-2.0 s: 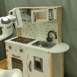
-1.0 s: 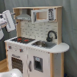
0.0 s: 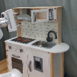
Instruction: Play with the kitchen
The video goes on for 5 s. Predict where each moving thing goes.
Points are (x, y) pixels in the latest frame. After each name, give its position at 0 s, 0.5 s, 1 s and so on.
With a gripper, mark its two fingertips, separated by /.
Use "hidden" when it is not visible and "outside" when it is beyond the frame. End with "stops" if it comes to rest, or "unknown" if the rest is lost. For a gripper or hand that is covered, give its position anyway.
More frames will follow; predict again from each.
gripper: (18, 14)/(21, 23) (24, 13)/(26, 22) (31, 15)/(31, 24) (32, 20)/(32, 20) (34, 18)/(34, 18) (36, 16)/(36, 16) (37, 16)/(37, 16) (37, 17)/(37, 17) (36, 17)/(36, 17) (35, 16)/(35, 16) (34, 16)/(34, 16)

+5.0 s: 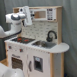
white microwave door: (43, 15) (43, 14) (44, 14) (44, 14) stops
gripper: (34, 16)/(34, 16) (34, 15)/(34, 15) (34, 15)/(34, 15) (33, 16)/(33, 16) (30, 18)/(30, 18) (30, 22)/(30, 22) (30, 24)/(30, 25) (31, 22)/(31, 29) (32, 25)/(31, 32) (34, 28)/(32, 35) (35, 31)/(31, 38)

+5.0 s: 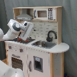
small steel pot: (40, 44) (40, 44) (40, 44) (40, 44) (40, 44) (40, 44) (40, 44) (40, 44) (40, 44) (41, 44) (42, 44)
gripper: (35, 31)/(31, 38) (36, 34)/(31, 40) (38, 37)/(33, 42) (40, 39)/(34, 44) (40, 40)/(34, 44) (41, 41)/(34, 44) (41, 42)/(34, 45) (41, 42)/(35, 45) (38, 44)/(38, 44) (37, 46)/(37, 46) (37, 46)/(37, 46)

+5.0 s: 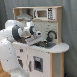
small steel pot: (42, 44) (41, 41) (37, 37) (30, 36) (27, 36) (25, 36) (25, 35) (24, 35) (23, 35) (21, 34) (20, 34)
gripper: (37, 46)/(37, 46) (36, 42)/(36, 42) (32, 38)/(32, 38) (25, 38)/(25, 38) (22, 38)/(22, 38) (21, 38)/(21, 38) (21, 37)/(21, 37) (20, 37)/(20, 37) (19, 37)/(19, 37) (17, 36)/(17, 36) (15, 36)/(15, 36)

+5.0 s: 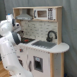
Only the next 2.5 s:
small steel pot: (20, 34) (19, 35) (19, 37) stops
gripper: (15, 36)/(15, 36) (15, 38)/(15, 38) (15, 38)/(15, 38) (18, 37)/(12, 39) (17, 33)/(11, 36) (16, 31)/(11, 34)

